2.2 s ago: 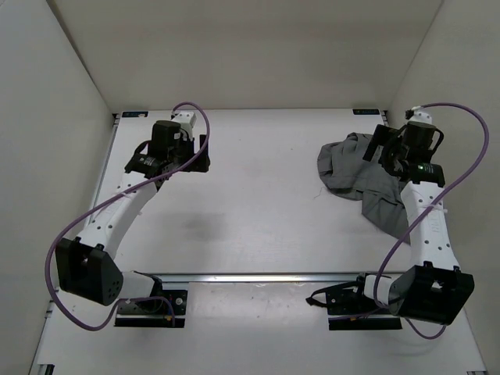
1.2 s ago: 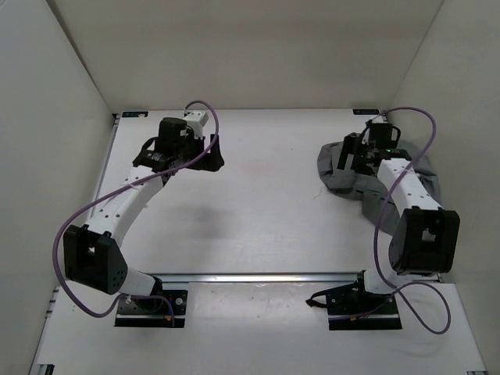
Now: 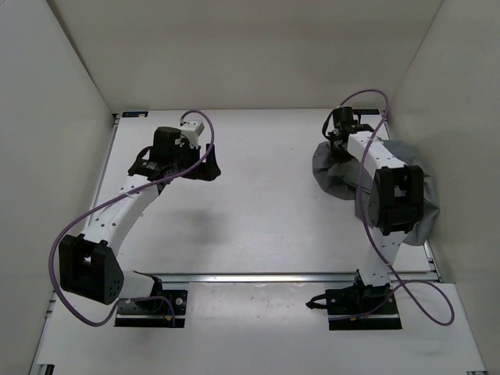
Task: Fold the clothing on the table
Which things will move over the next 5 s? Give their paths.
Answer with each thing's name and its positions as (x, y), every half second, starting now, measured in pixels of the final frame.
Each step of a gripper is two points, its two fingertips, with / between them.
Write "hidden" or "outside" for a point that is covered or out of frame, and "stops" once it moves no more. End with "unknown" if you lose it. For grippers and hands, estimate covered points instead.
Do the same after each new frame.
grey pleated skirt: (382, 184) (305, 145) (258, 137) (259, 172) (259, 172) (260, 171) (280, 162) (302, 155) (307, 155) stops
robot's left gripper: (197, 168)/(220, 172) (193, 161)/(217, 163) (199, 166)/(221, 168) (211, 180)/(232, 182) (203, 179)/(225, 180) (200, 183)/(222, 187) (195, 180)/(217, 182) (208, 182)/(229, 183) (245, 188)/(261, 185) (263, 190)/(278, 183) (266, 191)/(277, 185)
robot's right gripper: (338, 160)/(338, 160) (282, 99)/(283, 99) (308, 189)/(309, 190) (306, 178)/(329, 179) (272, 180)/(293, 169) (270, 167)/(271, 167) (304, 133)/(304, 133) (344, 161)/(367, 166) (352, 177)/(378, 183) (366, 187)/(390, 199) (361, 190)/(380, 203)

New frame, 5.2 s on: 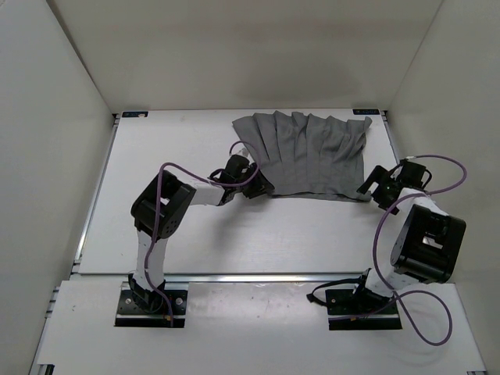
grey pleated skirt: (307, 155) (306, 155) (304, 155) (290, 153) (255, 165) (238, 157) (261, 112) (257, 181) (259, 170) (261, 147) (258, 158)
robot's left gripper: (267, 191)/(274, 187) (268, 190)/(268, 190) (265, 188)/(265, 188) (256, 186)/(256, 186) (208, 199)/(208, 199) (205, 176)/(205, 176) (197, 95)/(197, 95) (201, 216)/(201, 216) (212, 100)/(212, 100) (209, 144)/(209, 144) (196, 223)/(196, 223)
robot's right gripper: (359, 190)/(378, 203) (359, 189)/(371, 198) (354, 193)/(360, 198) (346, 193)/(347, 193) (305, 186)/(306, 186) (299, 155)/(299, 155) (324, 109)/(324, 109) (312, 207)/(312, 207) (324, 90)/(325, 90) (325, 149)/(326, 149) (310, 217)/(310, 217)

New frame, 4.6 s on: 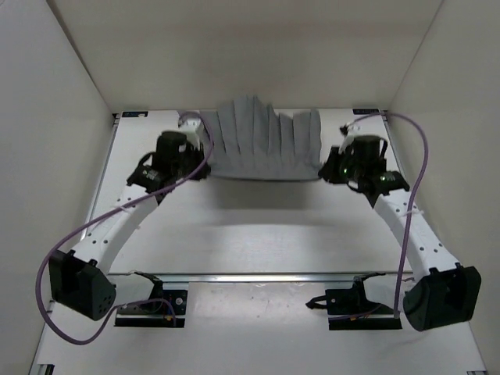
grey pleated skirt: (262, 144) (257, 160) (252, 176) (268, 107) (255, 182) (249, 207) (248, 191) (248, 184) stops
robot's left gripper: (209, 167)/(209, 167) (196, 222)/(196, 222) (208, 164)/(208, 164) (209, 82)/(209, 82) (201, 200)/(201, 200) (197, 206)/(197, 206) (201, 178)/(210, 176) (196, 157)/(217, 152) (212, 185)/(212, 185) (202, 192)/(202, 192) (199, 196)/(199, 196)
robot's right gripper: (321, 172)/(322, 172) (310, 218)/(310, 218) (308, 168)/(309, 168) (334, 73)/(335, 73) (311, 205)/(312, 205) (305, 210)/(305, 211) (296, 175)/(297, 175) (295, 150)/(314, 153) (302, 182)/(322, 184) (295, 188)/(312, 189) (303, 192)/(307, 192)

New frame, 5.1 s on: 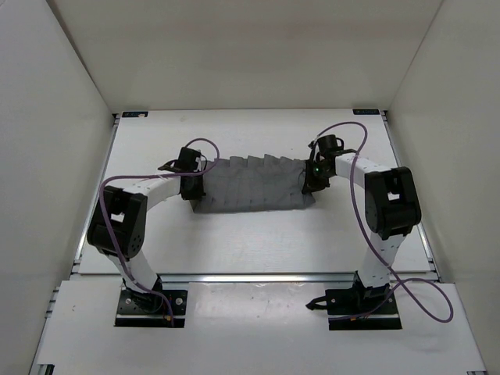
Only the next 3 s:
grey pleated skirt: (250, 184) (271, 182) (269, 181) (267, 180) (264, 180) stops
robot's left gripper: (200, 198)/(200, 198) (227, 196)/(227, 196) (257, 195)/(257, 195) (254, 197)/(254, 197) (242, 199)/(242, 199) (228, 175)/(229, 175) (252, 194)/(252, 194)
robot's right gripper: (304, 191)/(304, 191) (315, 183)/(315, 183) (272, 157)/(272, 157) (253, 179)/(253, 179) (241, 183)/(260, 181) (274, 168)/(274, 168) (277, 171)/(277, 171)

